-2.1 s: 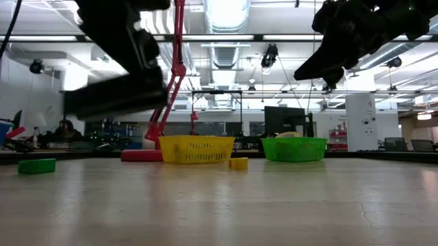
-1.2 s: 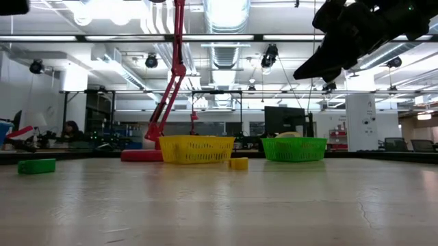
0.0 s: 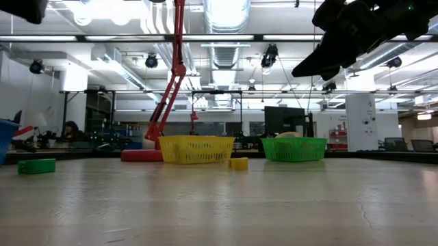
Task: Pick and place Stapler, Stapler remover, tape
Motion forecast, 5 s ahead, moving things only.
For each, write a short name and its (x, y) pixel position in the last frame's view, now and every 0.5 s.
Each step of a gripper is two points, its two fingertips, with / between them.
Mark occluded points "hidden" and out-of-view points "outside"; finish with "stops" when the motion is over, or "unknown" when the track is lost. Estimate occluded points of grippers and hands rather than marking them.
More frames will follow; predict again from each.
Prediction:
green staple remover: (37, 166) (37, 166) (37, 166) (37, 166) (44, 161) (53, 137) (45, 93) hidden hidden hidden hidden
robot's left gripper: outside (63, 108)/(75, 108) (48, 148)/(62, 150) (36, 164)/(48, 166) (43, 164)/(48, 165) (62, 141)/(65, 141) outside outside outside outside outside

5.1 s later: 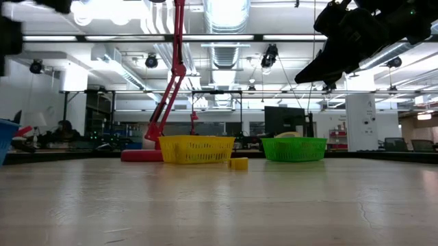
small yellow tape dispenser: (238, 163) (238, 163) (238, 163) (238, 163) (238, 163) (238, 163) (238, 163) (228, 154) hidden hidden hidden
robot's left gripper: outside (157, 71)/(167, 56) (216, 114)/(230, 109) (238, 139)/(254, 138) (235, 149)/(251, 152) (233, 158)/(248, 161) (235, 159)/(243, 161) (233, 156)/(238, 157) (109, 71)/(106, 63) outside outside

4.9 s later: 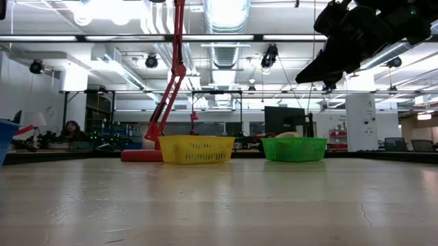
robot's left gripper: outside outside (130, 87)/(131, 87) (202, 85)/(202, 85) (150, 52)/(150, 52) (124, 41)/(124, 41) (113, 31)/(113, 31) stops
robot's right gripper: (298, 80)/(297, 82) (298, 80)/(297, 81) (292, 85)/(291, 87) (274, 65)/(274, 65) (306, 50)/(306, 50) (325, 53)/(325, 53) (336, 62)/(336, 62) (344, 68)/(344, 68) stops

